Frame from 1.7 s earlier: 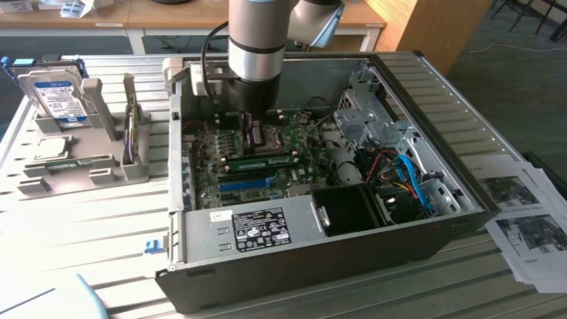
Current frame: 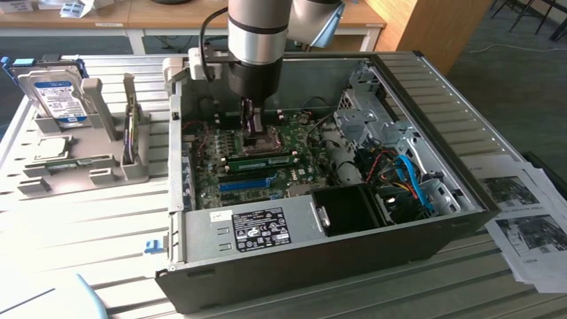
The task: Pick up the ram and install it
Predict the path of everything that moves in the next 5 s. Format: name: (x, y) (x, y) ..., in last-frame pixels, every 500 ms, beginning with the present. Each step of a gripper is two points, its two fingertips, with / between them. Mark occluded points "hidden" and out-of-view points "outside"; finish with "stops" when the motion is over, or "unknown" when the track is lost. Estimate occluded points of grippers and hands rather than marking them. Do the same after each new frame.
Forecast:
robot gripper: (249, 145)/(249, 143) (249, 143)/(249, 140) (250, 141)/(250, 138) (250, 139)/(250, 136) (250, 137)/(250, 135) (250, 136)/(250, 133) (250, 134)/(250, 132) (250, 132)/(250, 129) (250, 130)/(250, 128) stops

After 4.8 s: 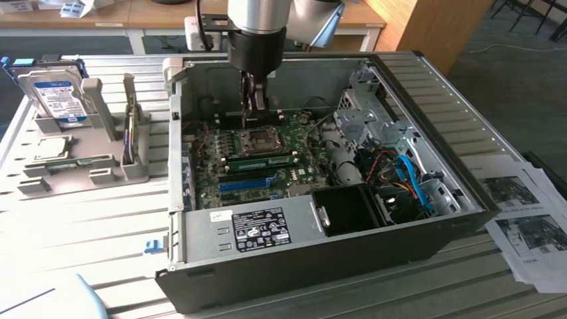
robot gripper: (250, 128)/(250, 125) (250, 126)/(250, 123) (250, 124)/(250, 121) (251, 122)/(251, 120) (251, 121)/(251, 118) (251, 117)/(251, 115) (251, 114)/(251, 112) (251, 112)/(251, 109) (251, 109)/(251, 106) stops

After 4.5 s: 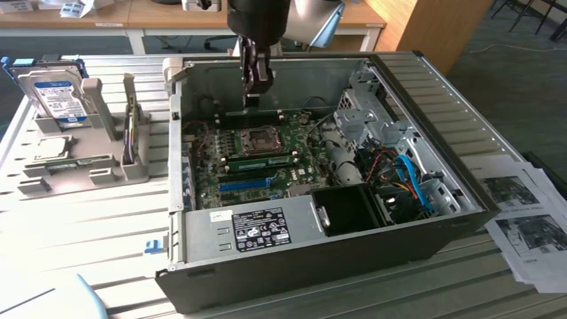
robot gripper: (251, 107)/(251, 105) (252, 107)/(252, 104) (255, 106)/(255, 104) (260, 106)/(260, 104) (265, 106)/(265, 104) (269, 106)/(269, 103) (273, 105)/(273, 103) stops

